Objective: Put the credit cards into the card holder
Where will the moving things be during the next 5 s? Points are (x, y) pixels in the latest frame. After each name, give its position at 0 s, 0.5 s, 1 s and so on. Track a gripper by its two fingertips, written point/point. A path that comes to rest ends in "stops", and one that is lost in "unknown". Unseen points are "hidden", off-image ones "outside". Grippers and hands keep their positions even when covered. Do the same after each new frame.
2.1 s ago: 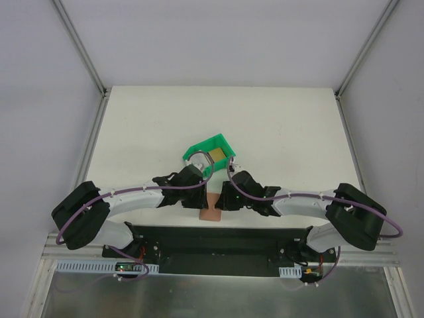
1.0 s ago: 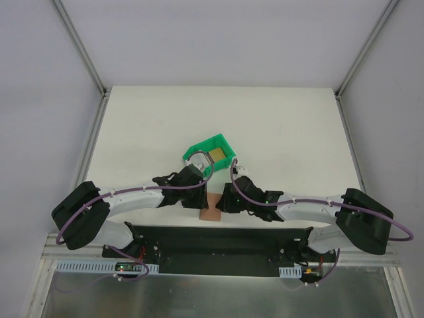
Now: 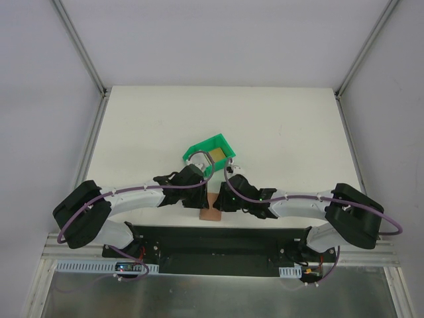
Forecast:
robot's right gripper: (214, 205)/(216, 205) (214, 204)/(216, 204) (217, 200)/(219, 200) (223, 203)/(225, 203) (221, 205)/(223, 205) (216, 204)/(218, 204) (215, 203)/(216, 203) stops

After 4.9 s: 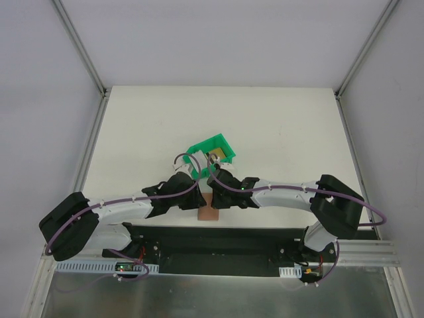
robot's right gripper: (213, 205)/(213, 205) (212, 205)/(214, 205) (212, 205)/(214, 205) (211, 205)/(215, 205) (213, 205)/(215, 205) (214, 205)/(215, 205) (214, 205)/(217, 205) (220, 204)/(225, 204) (221, 207)/(224, 207) (218, 206)/(221, 206) (219, 204)/(221, 204)

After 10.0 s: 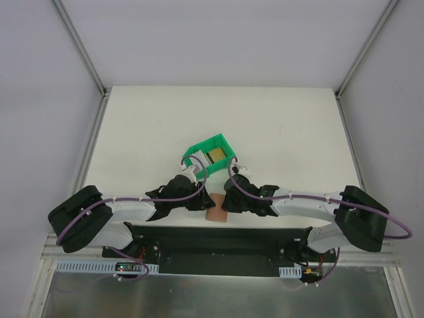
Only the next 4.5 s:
robot's left gripper: (206, 205)/(213, 205) (203, 206)/(212, 208) (206, 206)/(214, 207) (207, 206)/(213, 207) (207, 207)/(213, 207) (207, 206)/(213, 207) (207, 207)/(213, 207) (205, 207)/(212, 208) (185, 201)/(202, 201) (154, 194)/(174, 186)
robot's right gripper: (223, 207)/(224, 207) (226, 205)/(228, 205) (227, 206)/(229, 207) (226, 207)/(227, 207) (224, 206)/(225, 207) (223, 206)/(224, 206) (224, 207)/(224, 207) (223, 206)/(224, 206) (219, 201)/(230, 200) (246, 180)/(266, 182)

